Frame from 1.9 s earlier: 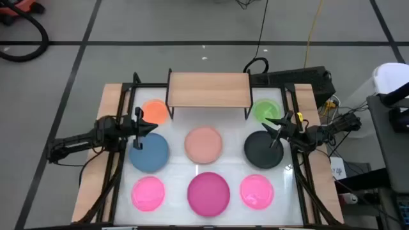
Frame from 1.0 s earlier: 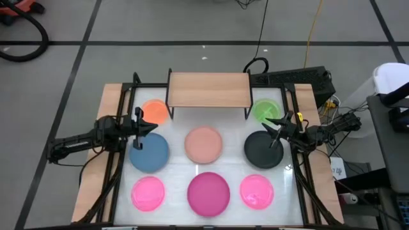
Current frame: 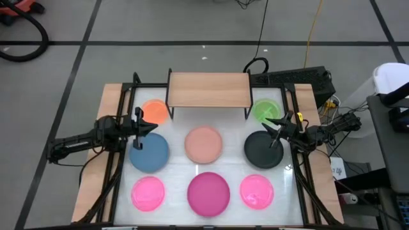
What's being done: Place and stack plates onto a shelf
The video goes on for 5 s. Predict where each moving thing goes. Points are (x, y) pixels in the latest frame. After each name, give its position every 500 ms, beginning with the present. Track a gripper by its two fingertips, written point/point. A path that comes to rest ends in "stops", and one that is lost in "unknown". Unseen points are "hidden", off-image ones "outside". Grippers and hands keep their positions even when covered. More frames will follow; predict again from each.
robot's right gripper: (263, 123)/(265, 119) (263, 123)/(265, 119) (263, 123)/(265, 118) (264, 122)/(266, 118) (267, 119)/(268, 116) (261, 124)/(262, 120) (251, 133)/(253, 129) (250, 137)/(251, 133) (245, 135)/(246, 131) (236, 141)/(237, 136) (227, 150)/(226, 145)

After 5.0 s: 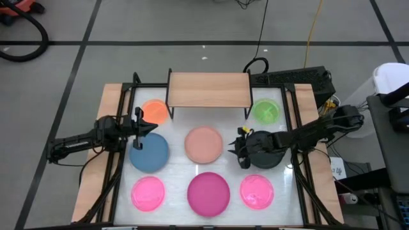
peach plate: (203, 144) (203, 144) (202, 144) (211, 114) (220, 85) (225, 79) (227, 85) stops
robot's right gripper: (227, 150)/(226, 145) (221, 155)/(220, 149) (215, 154)/(214, 151) (215, 147)/(215, 147) (213, 94)/(213, 94) (219, 98)/(219, 98) (216, 105)/(217, 100) (223, 128)/(224, 121) (236, 154)/(235, 147) (239, 154)/(238, 148) (241, 155)/(240, 149)

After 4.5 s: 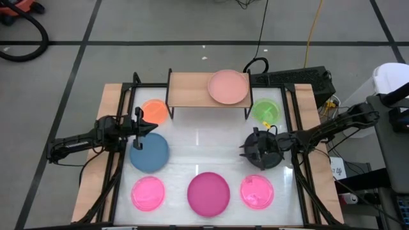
robot's left gripper: (158, 126)/(158, 126) (154, 122)/(154, 123) (141, 115)/(141, 116) (147, 110)/(147, 110) (179, 122)/(179, 123) (174, 144)/(174, 144) (167, 156)/(167, 156) (168, 158)/(170, 161) (165, 157)/(169, 161) (165, 156)/(169, 160) (165, 159)/(166, 159)

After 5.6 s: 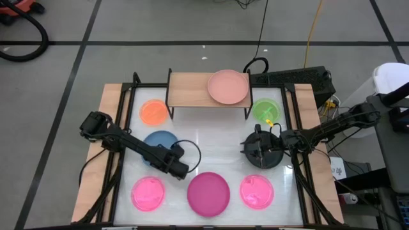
robot's left gripper: (175, 161)/(176, 162) (189, 154)/(189, 155) (205, 155)/(206, 156) (212, 147)/(213, 148) (196, 136)/(197, 137) (170, 133)/(171, 134) (174, 137)/(175, 138) (173, 152)/(177, 157) (173, 160)/(178, 167) (175, 163)/(176, 165) (175, 163)/(176, 164)

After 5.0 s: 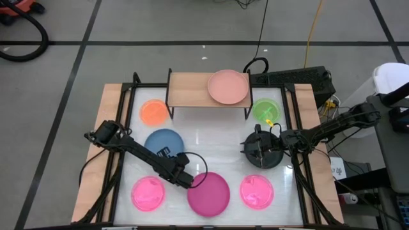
blue plate: (164, 148) (173, 138) (187, 124) (216, 87) (228, 73) (228, 76) (227, 78) (228, 84) stops
robot's left gripper: (175, 163)/(176, 164) (178, 161)/(178, 162) (194, 142)/(194, 143) (222, 103)/(222, 104) (227, 93)/(227, 94) (226, 95)/(227, 96) (226, 96)/(226, 97) (227, 97)/(227, 100) (221, 90)/(222, 95) (203, 125)/(204, 130) (203, 131)/(204, 135)

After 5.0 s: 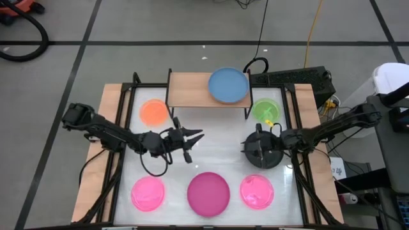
black plate: (264, 149) (264, 149) (264, 149) (264, 149) (260, 147) (247, 141) (237, 110) (235, 76) (229, 73) (225, 84) (229, 84)
robot's left gripper: (203, 131)/(204, 135) (202, 122)/(204, 125) stops
robot's right gripper: (241, 150)/(240, 143) (243, 143)/(242, 136) (257, 162)/(257, 157) (257, 168)/(257, 162) (258, 166)/(258, 164) (248, 164)/(248, 164) (237, 133)/(237, 133) (229, 95)/(229, 95) (226, 95)/(226, 95) (223, 98)/(224, 96) (226, 101)/(227, 96)

